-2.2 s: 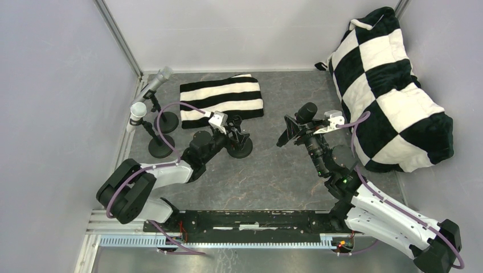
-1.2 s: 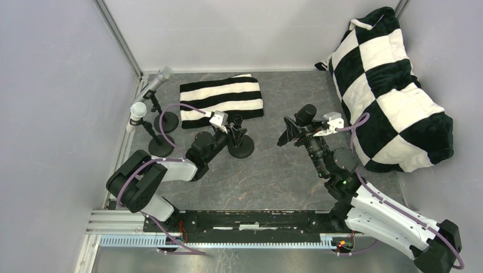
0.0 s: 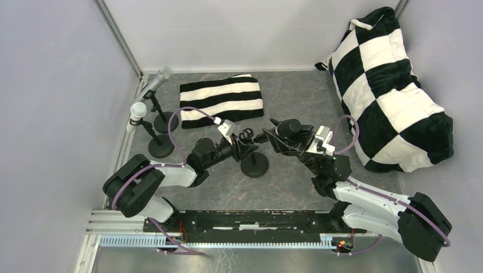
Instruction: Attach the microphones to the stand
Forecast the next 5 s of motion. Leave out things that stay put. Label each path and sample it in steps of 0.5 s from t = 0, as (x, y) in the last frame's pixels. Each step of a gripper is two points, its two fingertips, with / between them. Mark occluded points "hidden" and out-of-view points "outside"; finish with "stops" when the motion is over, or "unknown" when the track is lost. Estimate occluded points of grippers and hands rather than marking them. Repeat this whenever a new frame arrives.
black microphone: (277, 133) (273, 131) (269, 130) (266, 130) (266, 130) (267, 133) (267, 134) (265, 132) (264, 132) (265, 133) (267, 134)
robot's right gripper: (264, 128)/(270, 119) (258, 125)/(264, 115) (255, 125)/(261, 115) (251, 127)/(257, 118) (250, 128)/(256, 119) (253, 133)/(259, 124) (252, 132)/(258, 124) (250, 131)/(256, 123) (249, 130)/(255, 122) (252, 134)/(258, 126) (260, 147)/(270, 131)

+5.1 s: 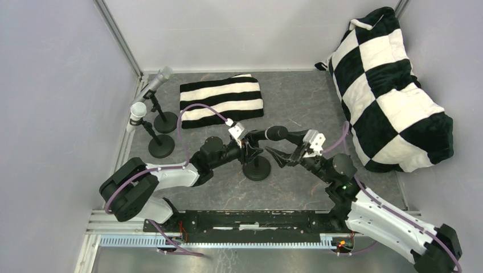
black microphone: (268, 134) (266, 130) (265, 130) (264, 130) (264, 130) (263, 130) stops
robot's right gripper: (266, 146)/(277, 131) (276, 135)/(290, 120) (266, 132)/(280, 120) (263, 137)/(275, 127) (264, 138)/(273, 131) (265, 138)/(273, 131) (262, 136)/(270, 129) (260, 136)/(267, 128) (256, 136)/(264, 128) (252, 136)/(260, 129) (252, 137)/(259, 129)

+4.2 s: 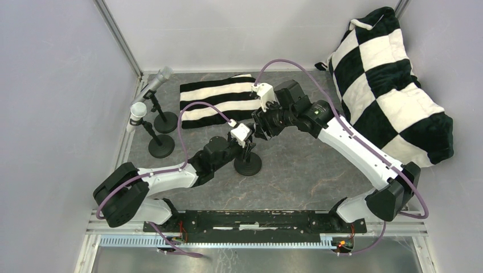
black microphone: (259, 126) (259, 128) (260, 130) (242, 127) (206, 119) (182, 111) (176, 112) stops
black round-base microphone stand: (247, 155) (248, 156) (249, 156) (235, 153) (207, 144) (186, 137) stops
robot's left gripper: (252, 140)/(256, 144) (252, 141)/(256, 144) (254, 142)/(258, 146) (247, 143)/(251, 146) (200, 128)/(206, 129) (176, 124)/(181, 123) (173, 122)/(194, 119) (187, 136)/(207, 133) (199, 129)/(219, 128) (179, 107)/(202, 105) (168, 110)/(191, 109)
robot's right gripper: (255, 136)/(262, 128) (251, 137)/(258, 129) (253, 140)/(262, 130) (268, 149)/(276, 131) (270, 148)/(280, 129) (270, 148)/(279, 130) (269, 150)/(278, 132) (269, 149)/(279, 131) (277, 137)/(293, 123) (307, 121)/(327, 114) (322, 114)/(350, 106)

